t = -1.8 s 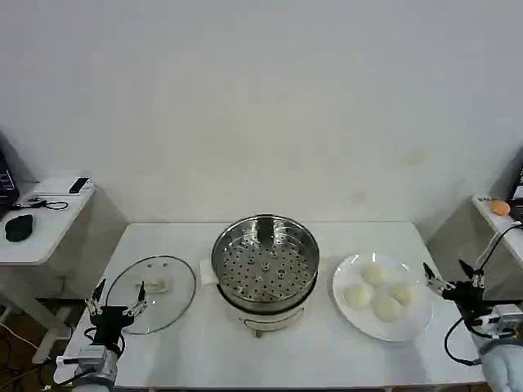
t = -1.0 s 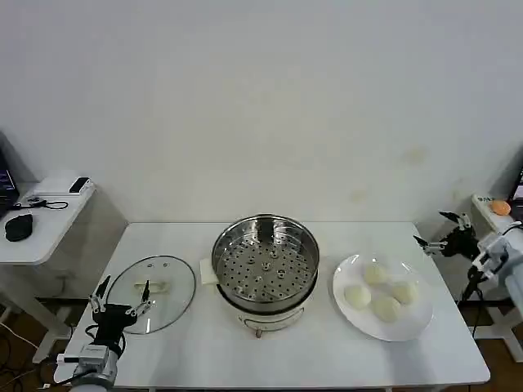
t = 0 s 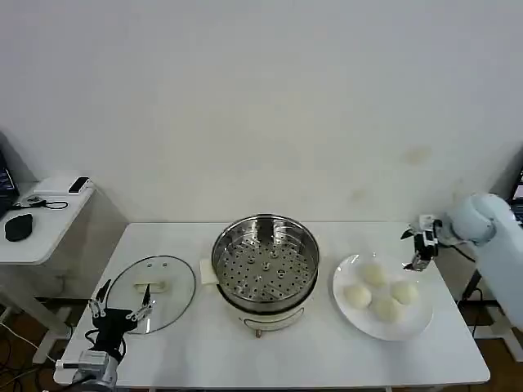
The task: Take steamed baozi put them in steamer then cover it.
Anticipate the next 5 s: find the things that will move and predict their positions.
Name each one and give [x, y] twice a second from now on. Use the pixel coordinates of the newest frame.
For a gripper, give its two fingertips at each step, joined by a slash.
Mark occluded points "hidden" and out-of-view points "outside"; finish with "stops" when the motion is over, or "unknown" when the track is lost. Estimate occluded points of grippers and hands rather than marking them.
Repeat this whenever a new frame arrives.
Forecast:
white baozi: [374, 274] [374, 274] [374, 274] [374, 274] [374, 274] [374, 274] [375, 260] [345, 221] [298, 195] [268, 207] [263, 224]
robot's left gripper: [115, 278]/[149, 282] [116, 280]/[150, 284] [116, 282]/[150, 287] [113, 282]/[147, 286] [113, 282]/[146, 286] [113, 283]/[147, 287] [117, 283]/[150, 287] [114, 284]/[147, 288] [105, 288]/[139, 291] [99, 291]/[134, 295] [98, 293]/[133, 296]
robot's right gripper: [395, 272]/[393, 247] [385, 283]/[382, 259] [377, 287]/[375, 264] [374, 286]/[373, 263] [372, 287]/[372, 265] [372, 285]/[372, 268] [368, 263]/[368, 245] [330, 225]/[329, 205] [289, 207]/[281, 186] [272, 223]/[254, 210] [273, 236]/[252, 230]

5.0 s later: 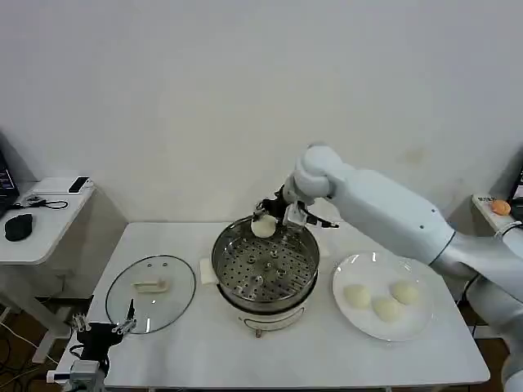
white baozi: [263, 225] [262, 231] [260, 236] [258, 243] stops
robot's left gripper: [98, 293]/[133, 296] [99, 294]/[134, 297] [99, 295]/[133, 297] [98, 295]/[132, 297] [97, 296]/[132, 299] [98, 293]/[133, 295] [107, 286]/[141, 290] [110, 284]/[144, 288] [109, 285]/[144, 289] stops
robot's right gripper: [273, 237]/[252, 231] [268, 245]/[248, 240] [269, 245]/[249, 240] [267, 252]/[247, 247] [270, 248]/[245, 241] [279, 230]/[255, 215] [306, 218]/[294, 191] [350, 237]/[345, 210] [362, 267]/[357, 242] [361, 295]/[355, 270] [361, 305]/[355, 281]

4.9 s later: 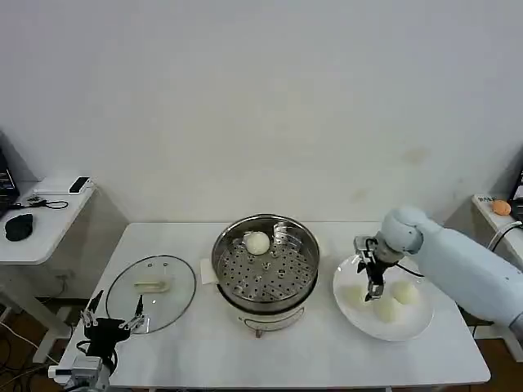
white baozi: [358, 296] [358, 296] [358, 295] [358, 295] [360, 285] [358, 253] [325, 233] [272, 229] [246, 255] [243, 264] [240, 267]
robot's left gripper: [107, 288]/[142, 292] [107, 289]/[142, 292] [106, 289]/[141, 293] [107, 290]/[141, 293] [107, 290]/[142, 294] [107, 285]/[142, 289] [107, 283]/[142, 287] [106, 281]/[142, 285] stops
robot's right gripper: [361, 304]/[355, 279] [362, 310]/[355, 286] [361, 313]/[355, 289] [358, 308]/[354, 290] [359, 298]/[356, 279] [362, 260]/[359, 241] [319, 228]/[315, 207] [268, 249]/[263, 229] [246, 273]/[242, 254] [243, 281]/[239, 261] [236, 280]/[232, 261]

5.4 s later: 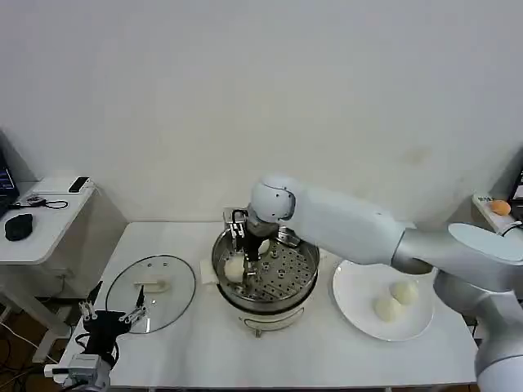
white baozi: [387, 309] [387, 309] [387, 309] [387, 309] [387, 309] [387, 309] [387, 309] [387, 308] [389, 306] [392, 287] [366, 246]
robot's left gripper: [107, 279]/[143, 282] [108, 277]/[144, 281] [110, 277]/[146, 281] [110, 282]/[146, 286] [109, 286]/[144, 290] [107, 289]/[142, 292] [108, 290]/[143, 294] [108, 291]/[143, 295] [110, 291]/[144, 294] stops
robot's right gripper: [239, 281]/[233, 255] [260, 267]/[254, 241] [327, 261]/[319, 234] [383, 283]/[374, 256] [400, 302]/[390, 276] [393, 323]/[382, 297] [390, 328]/[379, 303] [387, 321]/[381, 305] [389, 317]/[382, 301] [394, 299]/[388, 282] [363, 247]/[357, 230]

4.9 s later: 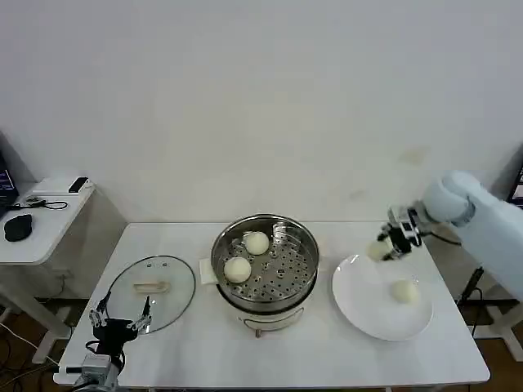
white baozi: [379, 250] [316, 228] [270, 238] [266, 266] [267, 282] [267, 287] stops
robot's left gripper: [115, 290]/[149, 293] [110, 289]/[144, 293] [106, 289]/[141, 293] [103, 287]/[140, 291] [103, 285]/[140, 289] [103, 286]/[140, 290] [105, 286]/[141, 291] [107, 284]/[143, 289] [117, 279]/[152, 285] [123, 285]/[157, 291] [117, 288]/[151, 294]
robot's right gripper: [373, 257]/[368, 240] [309, 231]/[300, 215] [274, 252]/[258, 241] [272, 279]/[253, 272] [276, 290]/[257, 285] [279, 297]/[253, 291] [278, 291]/[250, 282] [290, 259]/[265, 243] [338, 236]/[325, 210] [385, 256]/[379, 230] [399, 282]/[392, 257]

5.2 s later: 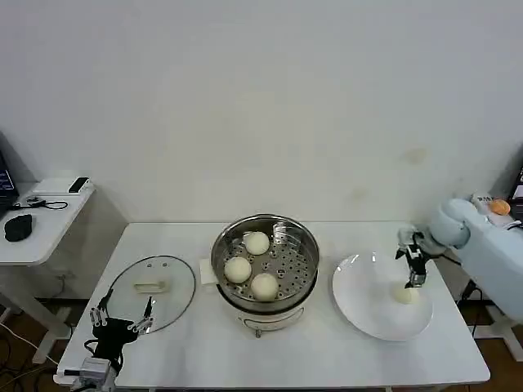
white baozi: [404, 292] [404, 292] [404, 292] [404, 292] [404, 292] [405, 286] [392, 263] [346, 233] [302, 229] [285, 244] [285, 251]
robot's left gripper: [118, 288]/[151, 294] [117, 289]/[151, 296] [117, 290]/[150, 296] [117, 290]/[150, 297] [117, 291]/[150, 297] [118, 290]/[151, 297] [118, 285]/[152, 292] [117, 283]/[150, 289] [116, 275]/[150, 280] stops
robot's right gripper: [401, 290]/[394, 265] [404, 303]/[397, 278] [402, 305]/[395, 281] [402, 305]/[395, 281] [402, 303]/[397, 284] [406, 301]/[401, 282] [396, 277]/[392, 257] [337, 243]/[332, 221] [296, 243]/[290, 222] [281, 261]/[275, 241] [285, 266]/[279, 247]

